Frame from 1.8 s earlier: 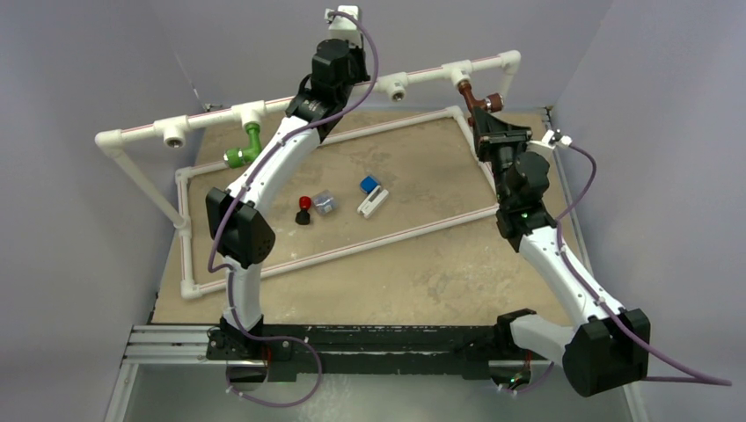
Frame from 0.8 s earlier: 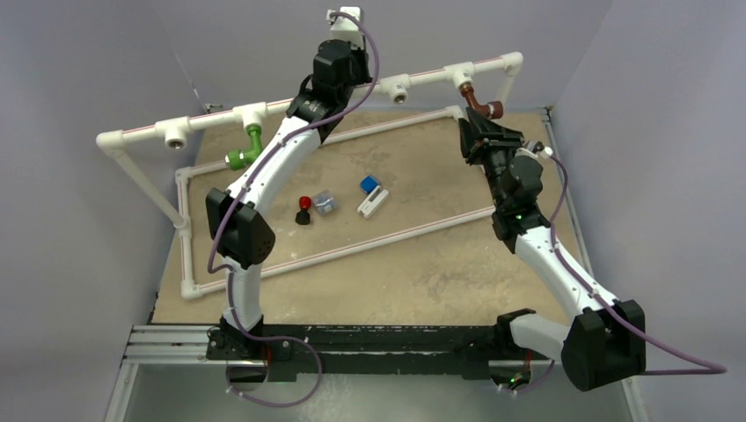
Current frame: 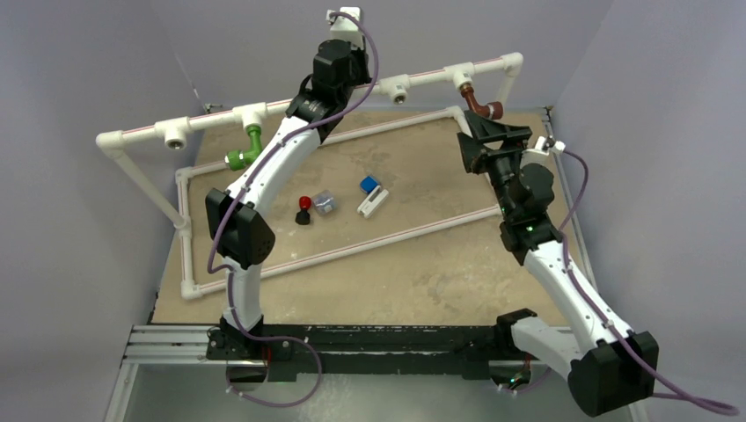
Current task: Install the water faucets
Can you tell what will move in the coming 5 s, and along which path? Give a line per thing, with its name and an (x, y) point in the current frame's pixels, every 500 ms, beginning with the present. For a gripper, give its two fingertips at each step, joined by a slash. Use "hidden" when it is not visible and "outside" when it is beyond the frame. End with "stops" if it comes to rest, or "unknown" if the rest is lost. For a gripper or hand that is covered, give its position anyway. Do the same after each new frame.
robot's right gripper: (468, 111)/(461, 131) (477, 130)/(494, 140) (475, 138)/(512, 128) (471, 152)/(500, 131) (479, 135)/(499, 117) (474, 113)/(490, 98) (481, 109)/(487, 103) (480, 108)/(488, 103) (472, 110)/(483, 106) (462, 109)/(475, 108) (461, 107)/(475, 109)

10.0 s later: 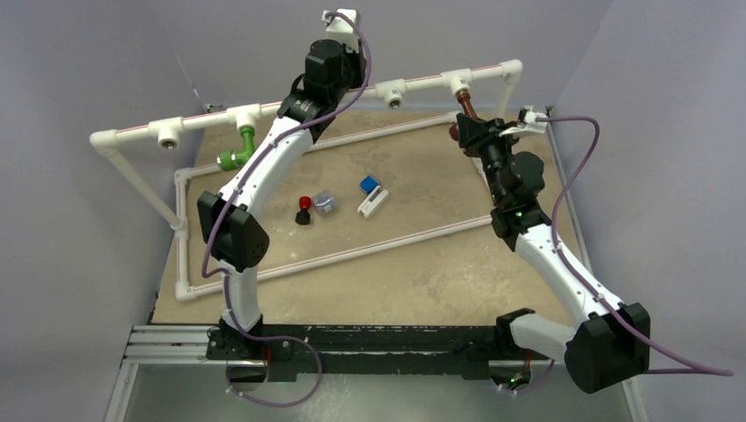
robot's right gripper: (460, 114)/(467, 115) (463, 114)/(466, 118) (466, 112)/(468, 120) (472, 117)/(491, 130) (487, 120)/(526, 115) (478, 140)/(511, 115) (475, 147)/(486, 123) (464, 136)/(468, 115) (461, 123)/(464, 109) (462, 116)/(468, 107) (455, 114)/(470, 110)

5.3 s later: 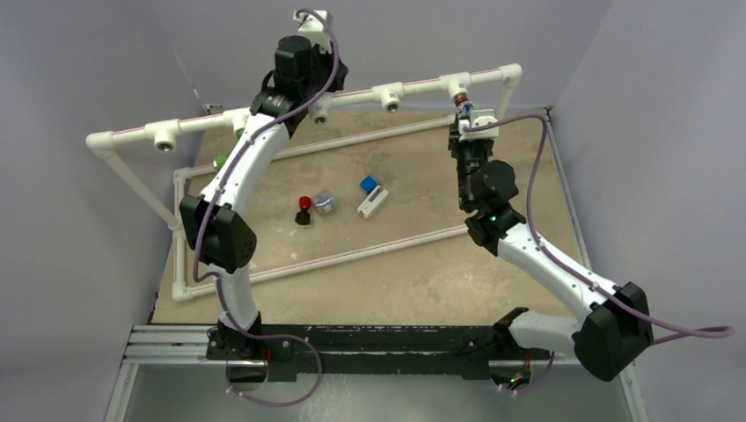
brown faucet: (466, 113) (472, 114) (476, 116) stops
robot's right gripper: (454, 112)/(469, 111) (458, 111)/(472, 114) (465, 112)/(470, 116) (468, 114)/(466, 120) (437, 131)/(432, 144) (445, 138)/(458, 148) (470, 144)/(506, 139) (483, 152)/(513, 128) (484, 141)/(499, 119) (473, 133)/(481, 113) (479, 117)/(484, 110)

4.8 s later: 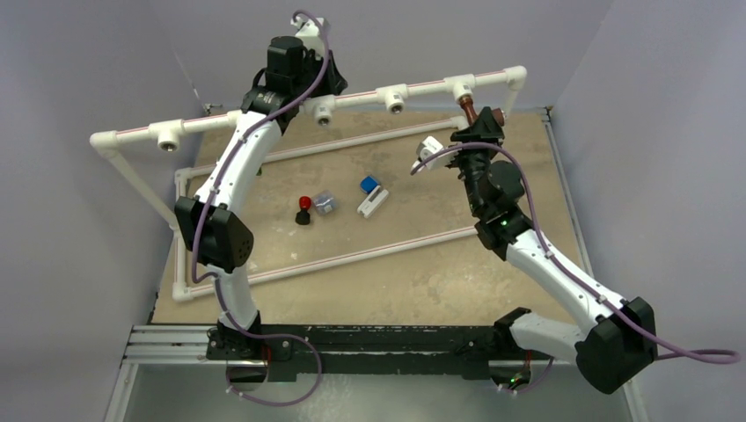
brown faucet: (480, 120) (478, 121) (471, 122) (465, 122) stops
robot's right gripper: (478, 117)/(486, 107) (475, 118)/(483, 113) (460, 118)/(469, 118) (458, 117)/(463, 121) (458, 117)/(458, 122) (459, 115)/(457, 130) (442, 146)/(449, 161) (464, 156)/(490, 161) (489, 148)/(531, 136) (479, 151)/(509, 124) (465, 144)/(481, 117)

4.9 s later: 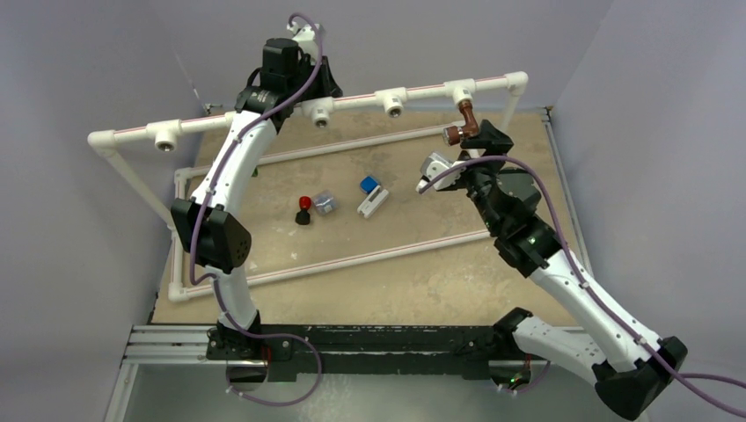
robot's right gripper: (464, 148)/(483, 120) (461, 139)/(474, 117) (461, 129)/(466, 119) (457, 123)/(470, 116) (455, 118)/(471, 119) (461, 119)/(472, 125) (461, 127)/(462, 133) (438, 147)/(437, 156) (450, 152)/(463, 161) (478, 142)/(516, 138) (493, 146)/(528, 121)

